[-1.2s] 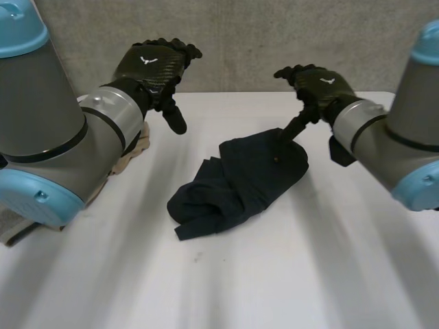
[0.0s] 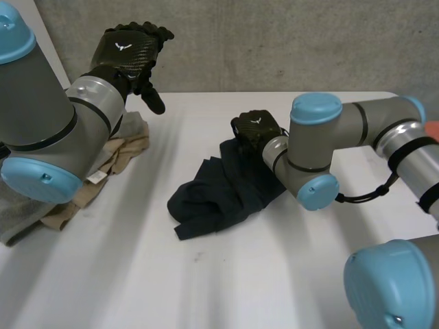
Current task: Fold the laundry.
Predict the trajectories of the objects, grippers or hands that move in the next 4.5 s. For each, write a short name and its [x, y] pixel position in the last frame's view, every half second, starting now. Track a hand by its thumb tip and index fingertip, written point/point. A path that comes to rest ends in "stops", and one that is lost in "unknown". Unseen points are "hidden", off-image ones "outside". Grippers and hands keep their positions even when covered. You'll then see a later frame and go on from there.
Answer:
dark navy garment: [239, 182] [240, 184] [241, 187] [241, 187] [241, 187] [241, 187] [241, 187] [239, 186] [234, 184] [228, 192]
left robot hand: [160, 110]/[171, 36] [166, 133]/[183, 64] [174, 158]/[198, 97] [212, 160]/[229, 124] [237, 159]/[249, 140] [240, 155]/[251, 141] [239, 158]/[249, 144] [237, 151]/[246, 137] [231, 130]/[243, 115] [209, 204]/[222, 191]
right robot hand: [245, 152]/[234, 127] [267, 194]/[248, 166] [303, 248]/[273, 215] [320, 246]/[294, 209] [332, 241]/[309, 203] [336, 233]/[314, 195] [339, 231]/[317, 192] [341, 227]/[319, 188] [344, 222]/[322, 182] [330, 228]/[306, 188]

